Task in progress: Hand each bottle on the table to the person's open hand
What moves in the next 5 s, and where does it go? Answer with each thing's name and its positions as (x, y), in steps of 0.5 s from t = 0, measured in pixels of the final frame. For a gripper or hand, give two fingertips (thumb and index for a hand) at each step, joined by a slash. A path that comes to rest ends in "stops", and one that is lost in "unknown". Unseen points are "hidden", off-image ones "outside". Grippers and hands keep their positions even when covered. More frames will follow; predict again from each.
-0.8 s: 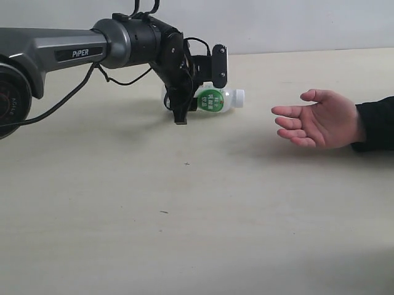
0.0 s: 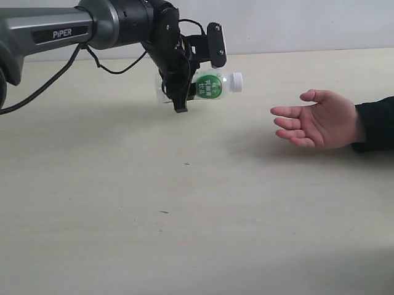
clear plastic bottle with green label: (198, 85) (239, 83) (280, 80) (321, 77) (313, 98) (305, 106) (308, 108) (350, 107) hidden hidden hidden
person's hand: (301, 96)/(272, 111) (300, 96)/(270, 110) (300, 96)/(269, 110) (299, 96)/(268, 110) (300, 96)/(270, 112) (302, 96)/(270, 115) (304, 97)/(270, 116) (348, 85)/(313, 103) outside outside outside
robot's left gripper: (206, 80)/(208, 105) (200, 85)/(206, 109) (255, 117)/(282, 136) (325, 99)/(367, 84) (323, 118)/(359, 102) (313, 129)/(347, 114) (307, 135)/(354, 115) (341, 108)/(357, 107) (335, 143)/(336, 144) (236, 153)/(236, 154) (182, 171)/(183, 171)

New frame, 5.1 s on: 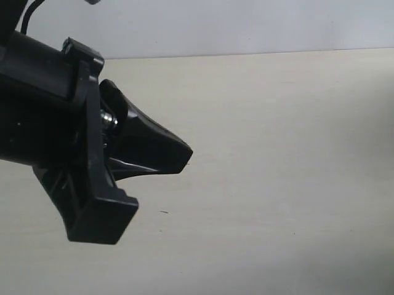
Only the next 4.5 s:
robot's left gripper: (182, 171)/(183, 171) (140, 109)/(141, 110) outside outside outside outside outside outside outside outside

